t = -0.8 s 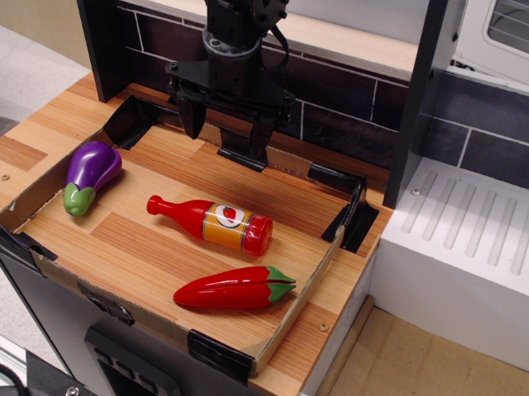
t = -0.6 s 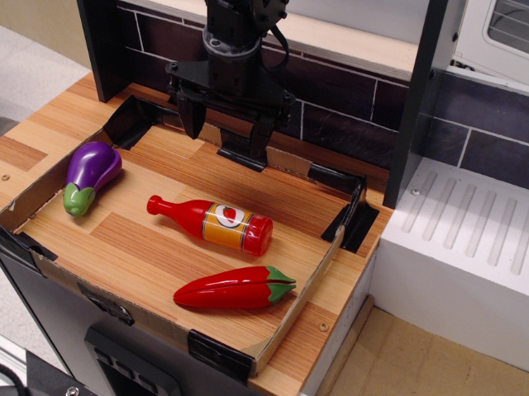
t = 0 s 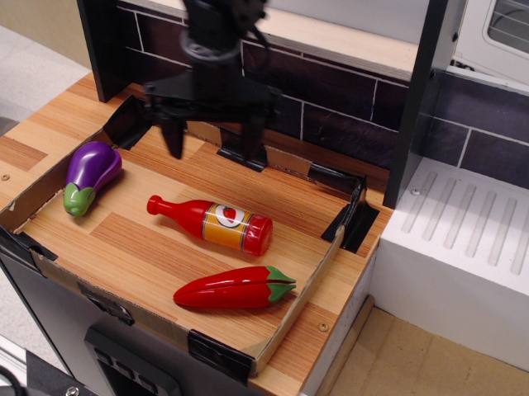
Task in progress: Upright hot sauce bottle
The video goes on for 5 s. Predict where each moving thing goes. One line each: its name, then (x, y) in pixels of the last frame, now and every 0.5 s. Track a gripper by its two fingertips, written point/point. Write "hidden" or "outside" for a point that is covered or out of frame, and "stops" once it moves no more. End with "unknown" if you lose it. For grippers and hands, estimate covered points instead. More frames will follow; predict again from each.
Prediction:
red hot sauce bottle: (215, 224) (215, 224) (215, 224) (215, 224) (215, 224) (207, 213) (202, 191) (195, 165) (196, 151) (194, 147) (191, 149)
black robot gripper: (176, 158)/(249, 160) (137, 182)/(196, 154) (143, 209)/(182, 165) (148, 237)/(179, 191) (161, 234)/(179, 207) (154, 213)/(171, 187) (149, 177)/(166, 154) (150, 139)/(170, 121) (156, 112)/(180, 98) (160, 101)/(186, 88) (158, 93)/(188, 79)

